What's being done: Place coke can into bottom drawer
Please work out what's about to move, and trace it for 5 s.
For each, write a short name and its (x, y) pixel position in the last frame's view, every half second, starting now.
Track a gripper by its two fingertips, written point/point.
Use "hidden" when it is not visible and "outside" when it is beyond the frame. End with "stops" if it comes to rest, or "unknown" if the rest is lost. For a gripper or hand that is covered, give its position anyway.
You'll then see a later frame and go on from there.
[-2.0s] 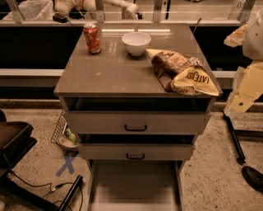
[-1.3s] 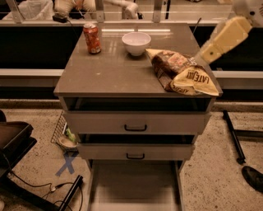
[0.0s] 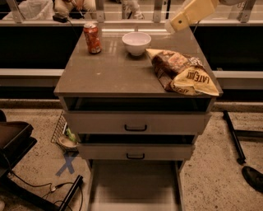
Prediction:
robot gripper with yellow fingers: (168, 28)/(178, 0) (148, 31)/(161, 0) (131, 35)/(143, 4) (124, 35)/(136, 5) (113, 37)/(125, 9) (101, 40)/(112, 14) (94, 40)/(105, 17) (89, 41)/(100, 19) (85, 44)/(96, 23) (80, 42)/(90, 23) (76, 41)/(87, 23)

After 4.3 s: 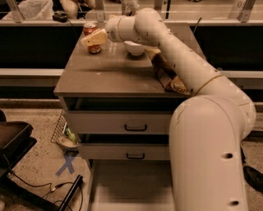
red coke can: (92, 38) (92, 38) (92, 38) (92, 38) (91, 39) (91, 39) (90, 38) (92, 35) (103, 27) (116, 25) (128, 41)
robot gripper with yellow fingers: (81, 42)/(92, 23) (77, 41)/(88, 23) (74, 40)/(85, 23) (76, 38)/(85, 25) (78, 36)/(85, 28) (80, 35)/(85, 29) (79, 35)/(84, 28) (82, 31)/(87, 25) (92, 23)/(97, 17) (105, 21)/(111, 14) (117, 37)/(124, 28)

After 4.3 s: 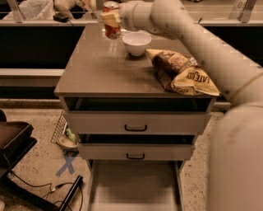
red coke can: (112, 20) (124, 36) (136, 52) (152, 67) (175, 81) (165, 99) (155, 117) (144, 145) (145, 166) (150, 179) (149, 183)
robot gripper with yellow fingers: (101, 16)/(107, 10) (113, 32)/(120, 23) (124, 48)/(133, 37) (139, 63)/(150, 50) (162, 77)/(173, 62) (153, 98)/(163, 81) (143, 118)/(154, 101) (134, 149)/(142, 128) (137, 171)/(143, 150) (143, 185)/(147, 165) (142, 188)/(146, 169)

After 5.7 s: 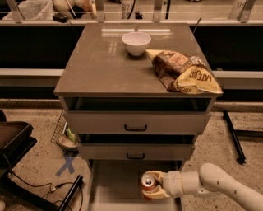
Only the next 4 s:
red coke can: (148, 188) (149, 189) (150, 191) (149, 190) (150, 188) (151, 188) (152, 188) (151, 189) (149, 194)
robot gripper with yellow fingers: (142, 193)/(145, 175) (143, 195)/(145, 177) (145, 197)/(146, 180) (144, 195)/(145, 179) (145, 192)/(146, 178) (145, 193)/(147, 178) (146, 193)/(148, 179) (146, 195)/(147, 179) (147, 202)/(146, 179)

